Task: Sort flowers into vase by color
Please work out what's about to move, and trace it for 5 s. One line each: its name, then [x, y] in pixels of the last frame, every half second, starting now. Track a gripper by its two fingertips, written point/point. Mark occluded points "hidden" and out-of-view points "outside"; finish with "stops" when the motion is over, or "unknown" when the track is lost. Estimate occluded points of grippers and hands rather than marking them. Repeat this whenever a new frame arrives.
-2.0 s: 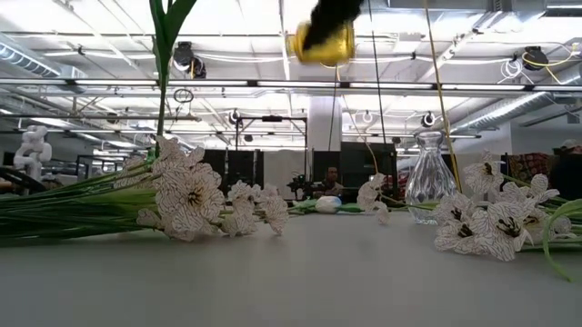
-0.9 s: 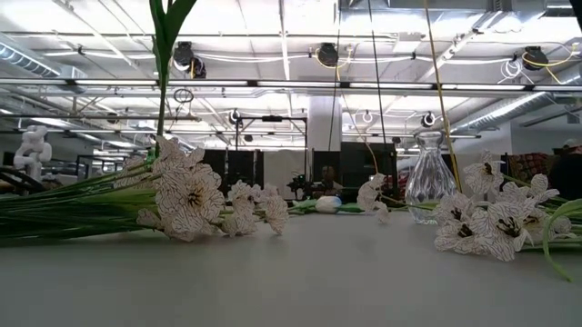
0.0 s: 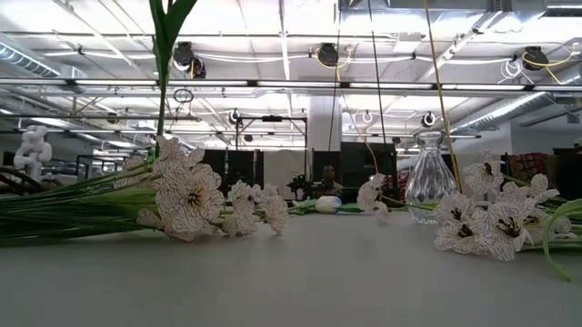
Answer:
yellow ribbed glass vase: hidden hidden hidden hidden hidden hidden hidden [313, 2] [307, 21] [317, 84] [311, 90]
robot's left gripper: outside outside outside outside outside outside outside outside outside [308, 67]/[297, 63] [300, 66]/[290, 59]
robot's right gripper: outside outside outside outside outside outside outside outside outside [376, 10]/[360, 54] [363, 18]/[350, 57]

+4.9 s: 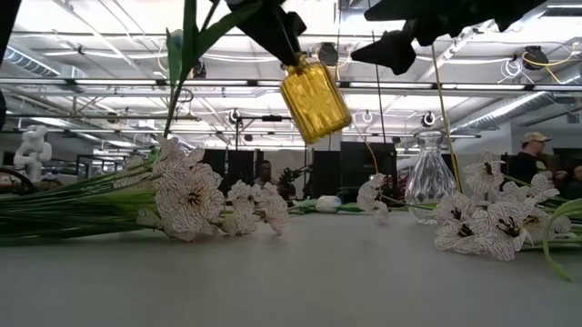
yellow ribbed glass vase: [314, 99] [298, 52] [320, 23] [333, 39] [333, 96] [331, 116] [329, 136] [319, 160] [311, 177] [309, 182] [309, 182]
robot's left gripper: [305, 73]/[295, 67] [289, 29]/[279, 20] outside [323, 12]/outside [325, 85]/[320, 76] [324, 100]/[319, 92] [323, 109]/[317, 103] [317, 135]/[311, 131] [314, 141]/[306, 135] [309, 131]/[301, 123] [284, 5]/outside
robot's right gripper: [363, 18]/[350, 57] [363, 18]/[350, 57] [364, 20]/[350, 57] [393, 12]/[381, 44] [398, 14]/[387, 47] [395, 24]/[379, 59] [367, 81]/[357, 104] [356, 108]/[348, 126] [361, 116]/[353, 133] [365, 119]/[356, 137] [360, 112]/[354, 134]

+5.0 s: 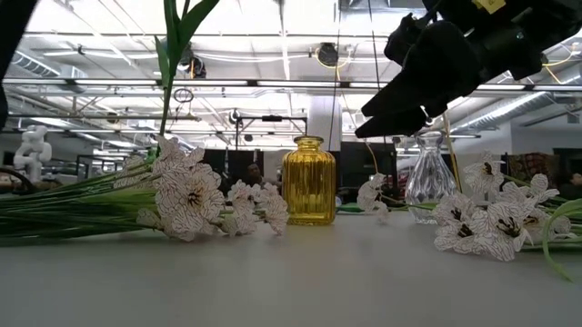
blue and white tulip: [362, 207] [362, 207] [362, 207] [362, 207] [362, 207] [362, 207] [362, 207] [362, 207] [362, 207] [362, 207] [360, 189]
robot's left gripper: [284, 5]/outside outside outside outside outside outside outside stops
robot's right gripper: [360, 112]/[354, 134] [335, 77]/[337, 104] [287, 74]/[295, 93] [236, 137]/[249, 153] [236, 178]/[251, 187] [342, 153]/[343, 153] [393, 212]/[387, 204] [395, 214]/[390, 208] [387, 210]/[387, 210] [393, 207]/[392, 206] [394, 216]/[392, 213]

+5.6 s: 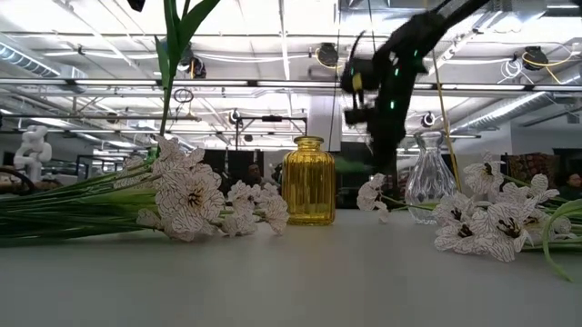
blue and white tulip: [358, 166] [315, 7] [275, 7] [256, 8] [246, 11] [248, 15] [211, 10] [183, 11] [178, 20] [174, 50] [174, 65]
robot's left gripper: outside outside outside outside outside outside outside outside outside [193, 32]/[193, 32] [190, 52]/[190, 51]
robot's right gripper: [374, 176]/[374, 176] [309, 10]/[309, 11] outside outside outside outside outside outside outside stops

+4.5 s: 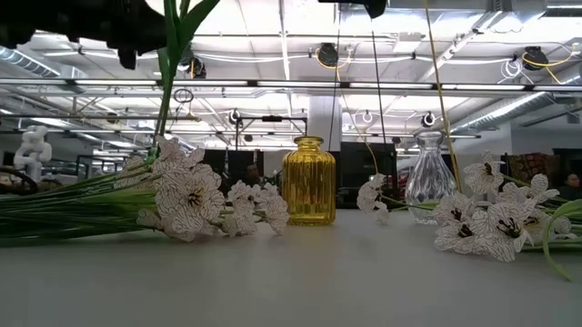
blue and white tulip: [174, 50] [174, 65] [174, 78] [175, 87] stops
red tulip: hidden hidden hidden hidden hidden hidden hidden hidden [354, 47] [403, 9] [344, 21]
robot's left gripper: [193, 32]/[193, 32] [190, 52]/[190, 51] [184, 72]/[187, 63] [161, 67]/[164, 57] [149, 58]/[147, 43] [146, 58]/[143, 43] [146, 65]/[144, 50] [145, 65]/[143, 50] [145, 65]/[143, 50] [151, 54]/[149, 37] [159, 17]/outside
robot's right gripper: outside outside [306, 49]/[316, 59] [299, 158]/[317, 163] [297, 189]/[317, 193] [301, 210]/[321, 212] [310, 210]/[313, 210] [300, 180]/[300, 180] [326, 42]/[326, 42] outside outside

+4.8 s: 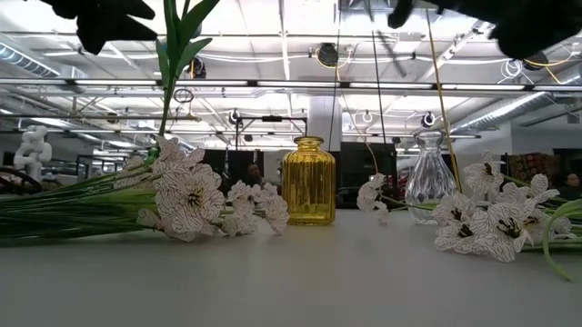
red tulip: [373, 16] [301, 27] [296, 44] [290, 60] [289, 59] [289, 59] [289, 68] [280, 66] [278, 47] hidden hidden
robot's left gripper: [157, 36]/[154, 15] [158, 6]/outside [157, 4]/outside [157, 4]/outside [157, 4]/outside [157, 3]/outside outside outside outside outside outside
robot's right gripper: outside outside [287, 10]/[287, 10] [284, 22]/[284, 22] [284, 22]/[284, 22] [285, 29]/[285, 29] [281, 36]/[281, 36] [266, 46]/[266, 46] [276, 17]/[276, 17] outside outside

